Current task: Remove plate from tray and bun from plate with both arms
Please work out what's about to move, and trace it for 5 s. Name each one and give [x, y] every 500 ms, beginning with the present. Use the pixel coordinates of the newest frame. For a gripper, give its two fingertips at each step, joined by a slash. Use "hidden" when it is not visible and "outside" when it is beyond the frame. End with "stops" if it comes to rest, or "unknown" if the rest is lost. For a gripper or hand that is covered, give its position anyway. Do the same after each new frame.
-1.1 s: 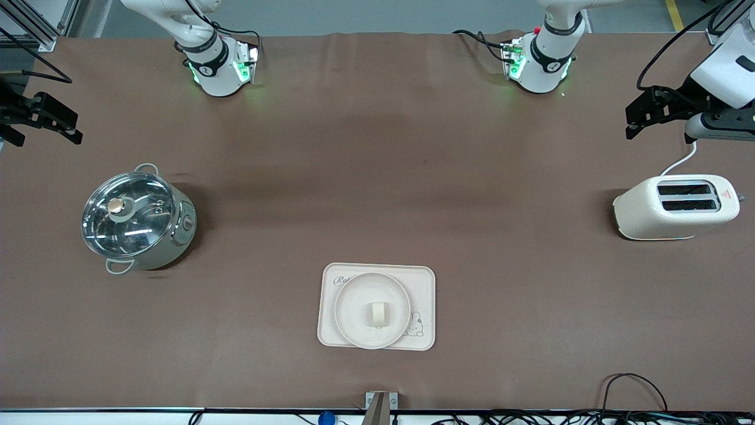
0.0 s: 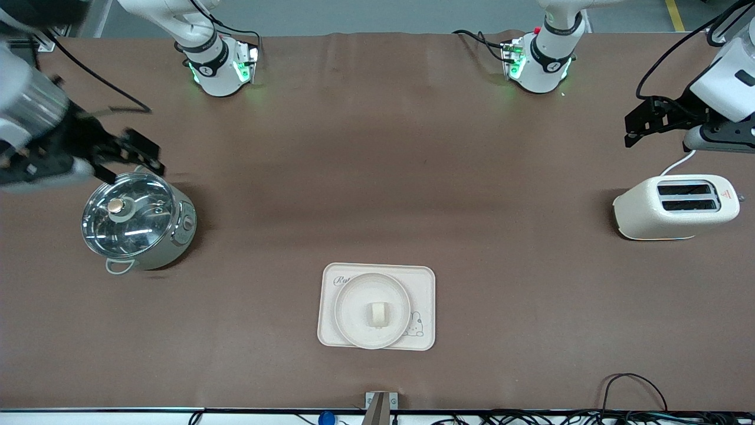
round cream plate: [373, 311] [373, 311] [373, 311] [373, 311] [373, 311] [373, 311] [372, 311] [374, 306] [387, 281] [383, 231] [387, 221]
small pale bun: [379, 314] [379, 314] [379, 314] [379, 314] [379, 314] [379, 314] [378, 314] [380, 310] [394, 284] [389, 234] [395, 225]
robot's left gripper: [627, 144]/[679, 147] [623, 151]/[673, 155] [622, 161]/[671, 165] [617, 178]/[665, 182] [616, 183]/[664, 186] [616, 183]/[663, 186] [616, 183]/[663, 186] [615, 183]/[663, 187] [605, 185]/[652, 188] [560, 192]/[603, 194] [499, 205]/[536, 202]
robot's right gripper: [119, 183]/[164, 175] [229, 248]/[263, 249] [299, 270]/[327, 278] [326, 283]/[352, 294] [331, 291]/[351, 301] [335, 293]/[348, 300] [335, 297]/[344, 300] [338, 302]/[339, 302] [354, 275]/[355, 275] [347, 224]/[349, 224] [355, 216]/[361, 216]

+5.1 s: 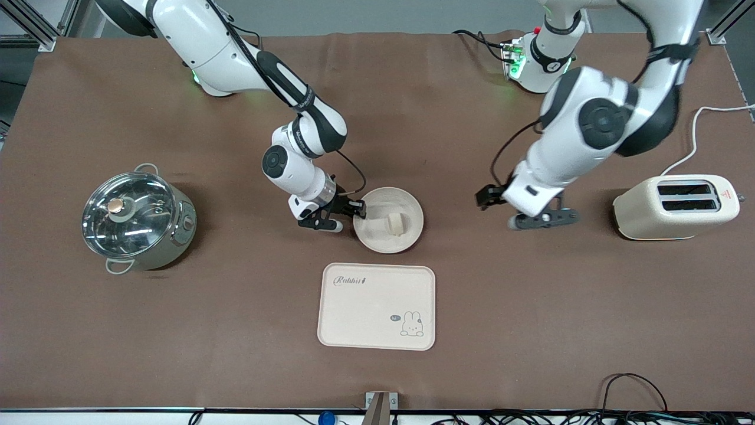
small pale bun: [396, 223] [396, 223] hidden hidden hidden hidden [485, 272] [523, 277] [531, 279] [538, 281] [540, 281]
robot's left gripper: [483, 207]/[519, 202] [416, 214]/[447, 204] [384, 227]/[410, 216] [385, 230]/[408, 221] [388, 232]/[401, 227] [413, 255]/[421, 251] [498, 286]/[505, 281] [529, 287]/[537, 282] [537, 303]/[561, 289] [579, 267]/[618, 252] [614, 180]/[666, 175]
robot's right gripper: [354, 216]/[363, 216] [331, 216]/[357, 218] [268, 210]/[298, 205] [167, 181]/[207, 173] [69, 149]/[118, 145] [25, 177]/[74, 178] outside/[43, 166] [14, 145]/[68, 147] [16, 142]/[70, 144] [28, 144]/[82, 144] [28, 144]/[82, 144]

